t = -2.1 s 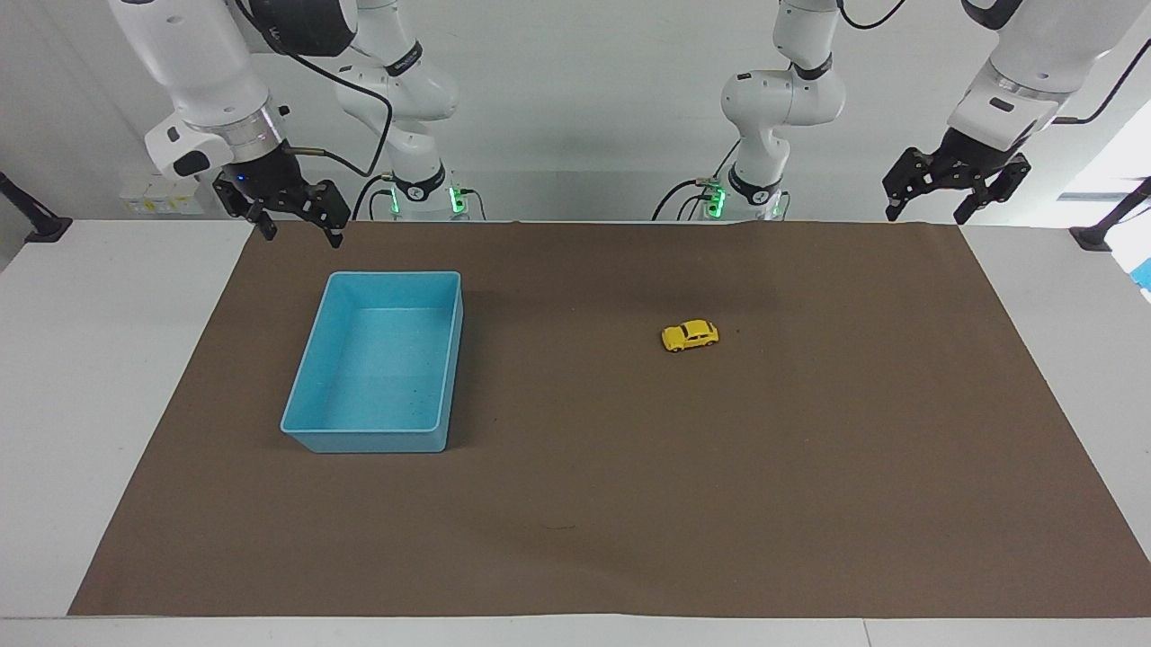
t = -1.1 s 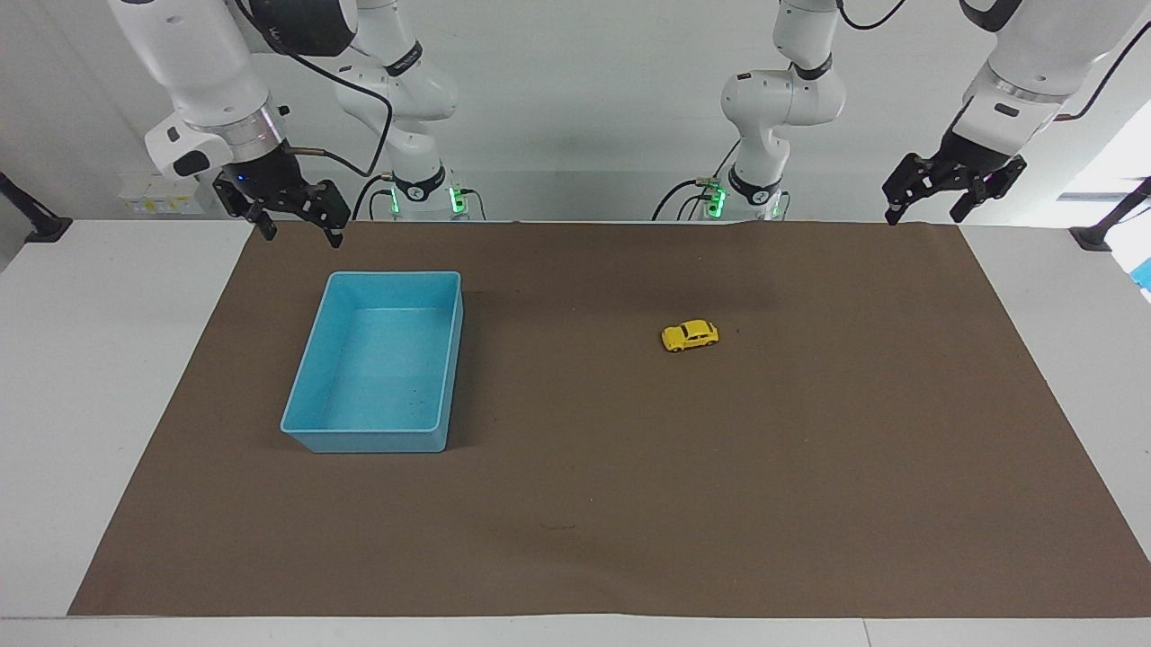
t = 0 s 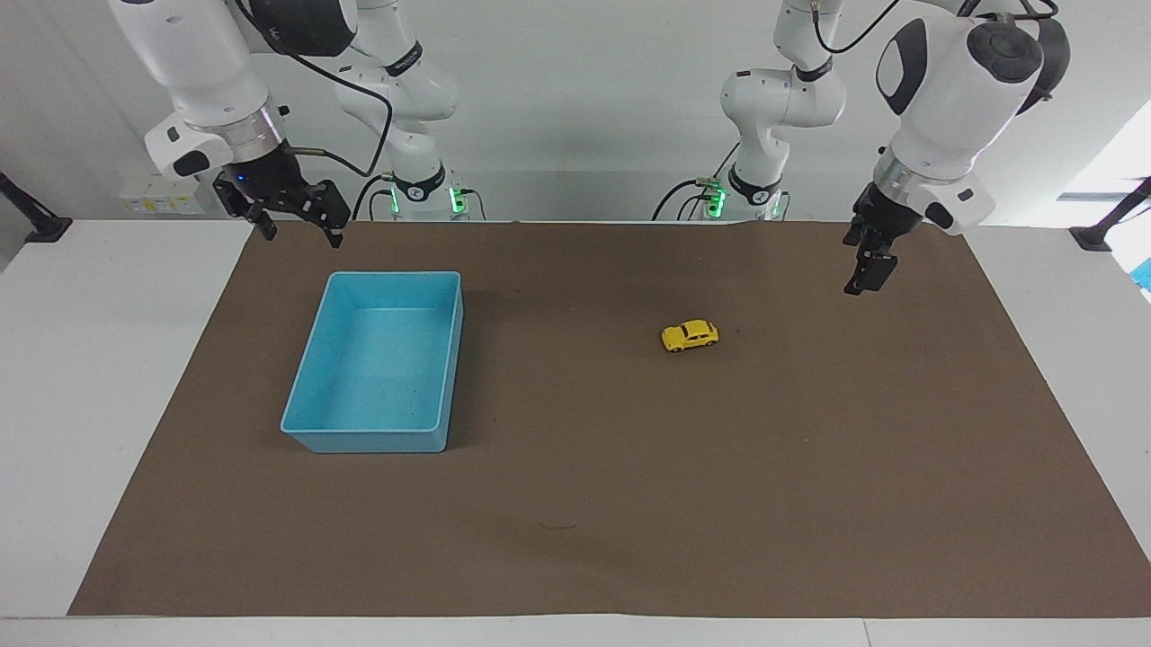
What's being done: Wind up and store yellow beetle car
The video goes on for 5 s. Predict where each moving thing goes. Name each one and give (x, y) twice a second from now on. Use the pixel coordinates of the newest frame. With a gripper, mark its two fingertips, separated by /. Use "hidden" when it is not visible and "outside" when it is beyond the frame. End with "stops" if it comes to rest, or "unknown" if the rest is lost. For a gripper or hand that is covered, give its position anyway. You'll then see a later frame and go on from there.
yellow beetle toy car: (691, 334) (691, 334) (691, 334) (691, 334) (691, 336) (687, 336) (729, 338) (755, 340) (700, 346) (558, 360) (492, 367)
robot's left gripper: (852, 293)/(846, 248) (811, 318)/(788, 276) (733, 332)/(715, 294) (706, 349)/(685, 314) (696, 348)/(685, 326) (692, 344)/(686, 328) (732, 347)/(725, 330) (763, 350)/(755, 333) (781, 356)/(763, 316) (797, 359)/(776, 319) (830, 355)/(808, 313)

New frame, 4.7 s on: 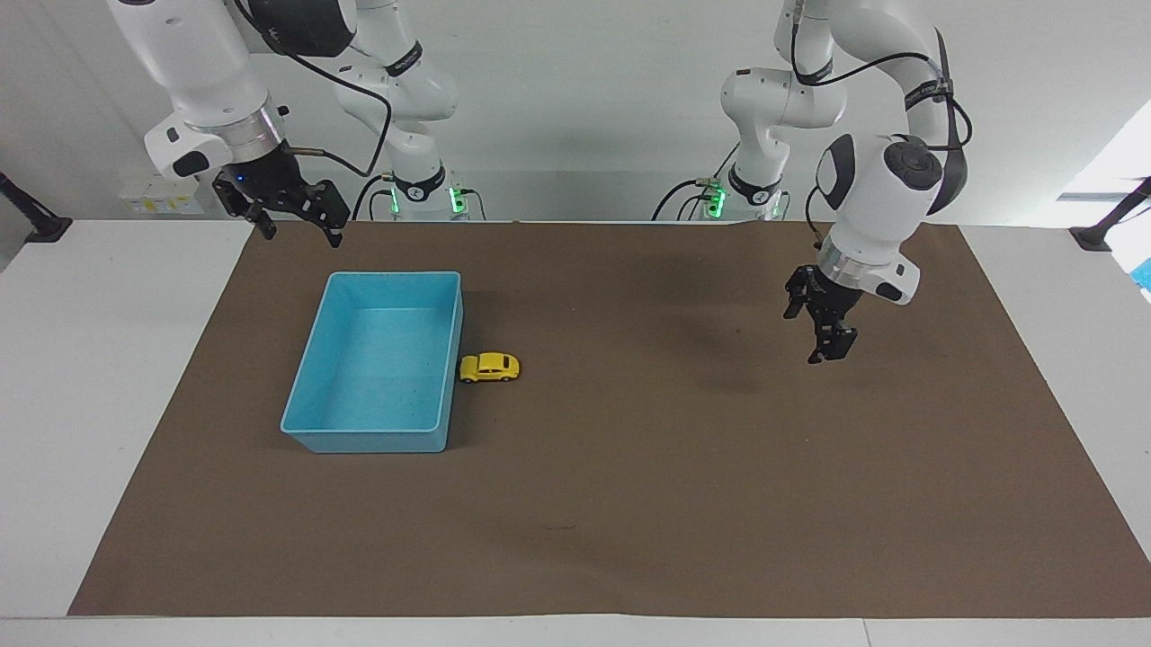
yellow beetle toy car: (489, 367) (493, 368) (496, 368) (496, 368) (496, 368) (496, 368) (496, 368) (495, 365) (502, 357) (496, 336) (477, 315)
robot's left gripper: (812, 361)/(789, 320) (832, 353)/(815, 310) (837, 342)/(840, 304) (834, 326)/(863, 299) (837, 297)/(888, 290) (855, 256)/(913, 257) (867, 235)/(927, 236) stops
robot's right gripper: (273, 234)/(335, 242) (277, 242)/(339, 248) (334, 276)/(390, 291) (396, 287)/(432, 321) (443, 306)/(457, 349) (484, 317)/(488, 359) (492, 335)/(491, 374) (491, 349)/(492, 376) (501, 348)/(503, 367) (497, 327)/(505, 346) (475, 305)/(492, 320)

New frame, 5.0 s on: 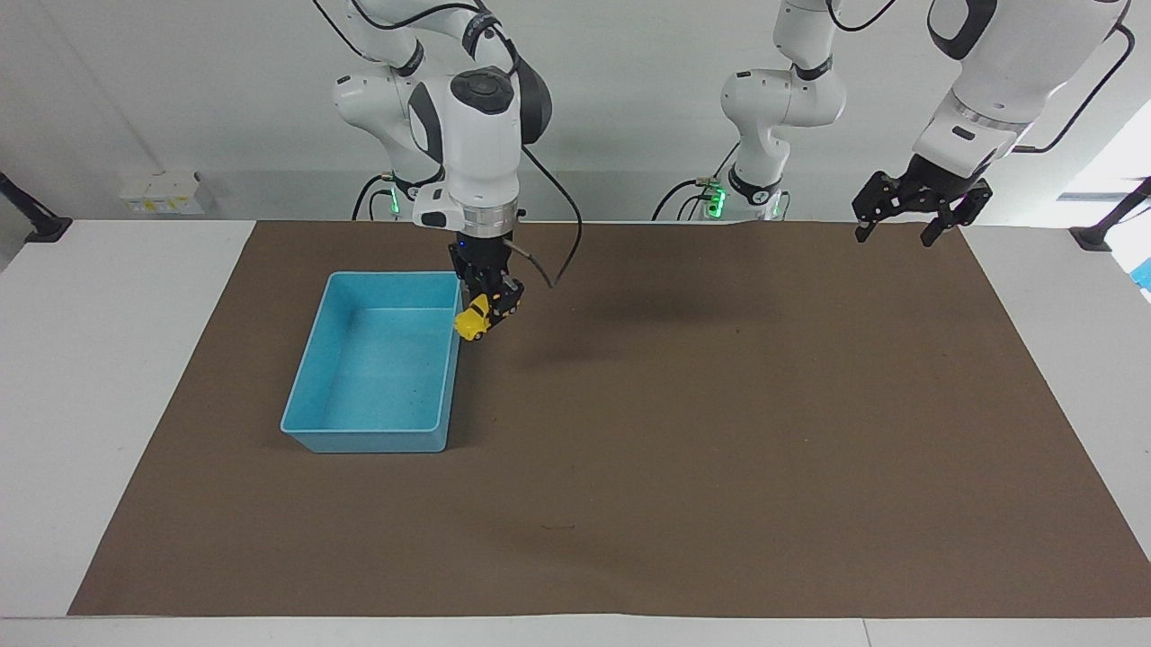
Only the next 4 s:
yellow beetle toy car: (480, 315) (397, 320) (355, 329) (375, 341) (390, 356) stops
robot's right gripper: (476, 305)/(493, 320) (391, 307)/(415, 315) (346, 319)/(372, 321) (364, 334)/(389, 335) (381, 352)/(405, 352) (378, 359)/(410, 357) (349, 335)/(401, 333) (308, 287)/(366, 289) (297, 229)/(358, 235)

